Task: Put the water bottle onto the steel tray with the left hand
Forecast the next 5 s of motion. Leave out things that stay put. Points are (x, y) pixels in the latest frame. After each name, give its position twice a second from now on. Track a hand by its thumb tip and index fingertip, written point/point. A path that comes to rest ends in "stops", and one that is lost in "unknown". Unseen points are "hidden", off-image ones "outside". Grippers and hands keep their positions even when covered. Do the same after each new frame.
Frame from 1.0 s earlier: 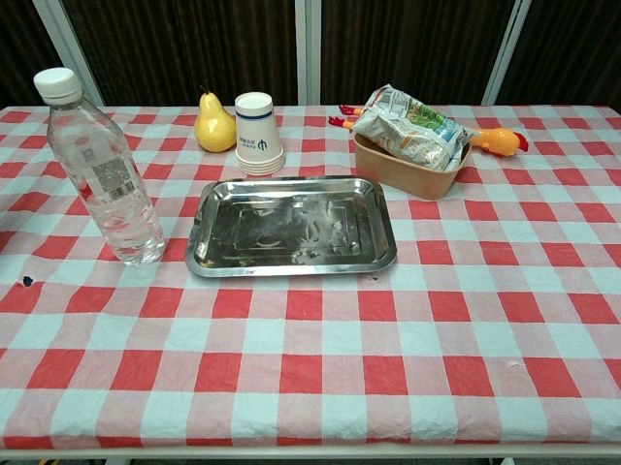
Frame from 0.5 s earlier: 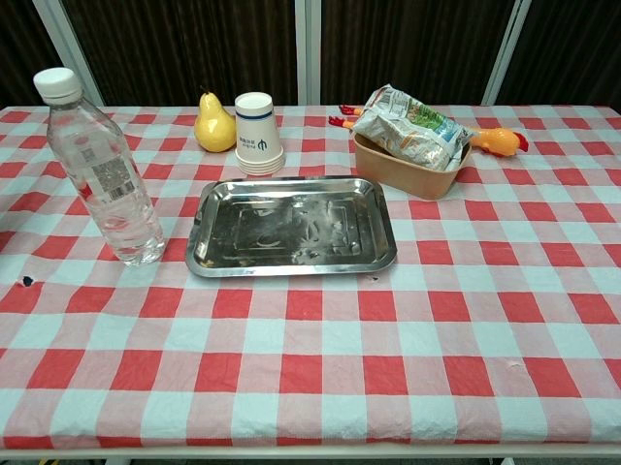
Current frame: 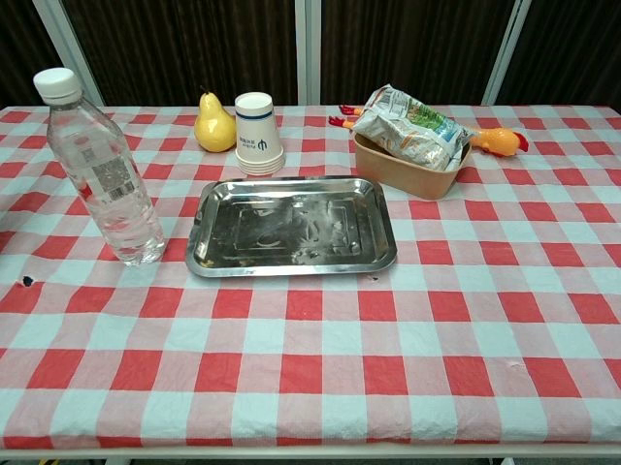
clear plastic water bottle: (105, 171) (105, 171) (105, 171) (105, 171) (128, 161) (125, 141) (79, 100) (89, 33) (109, 34) (121, 33) (132, 23)
left robot hand: outside (36, 196)/(21, 111) (72, 199)/(57, 128) (123, 184)/(104, 119) (167, 167)/(144, 121) (161, 138)/(138, 102) (118, 90)/(89, 51) (128, 13)/(98, 0) (152, 22)/(122, 0) (165, 20)/(135, 0) (175, 7)/(146, 0)

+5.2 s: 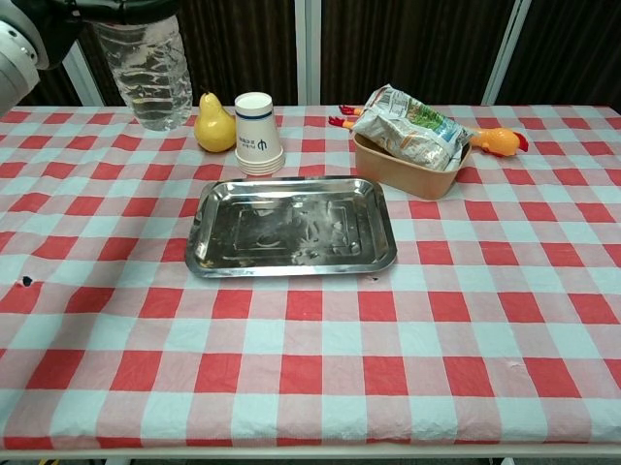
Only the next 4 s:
clear plastic water bottle: (137, 19) (131, 24) (205, 81) (221, 115) (227, 144) stops
left robot hand: (180, 2)/(150, 0) (172, 12)/(144, 0) (249, 80)/(218, 41) (265, 116)/(233, 75) (270, 145)/(239, 105) (272, 154)/(243, 107) (258, 88)/(218, 0) outside outside

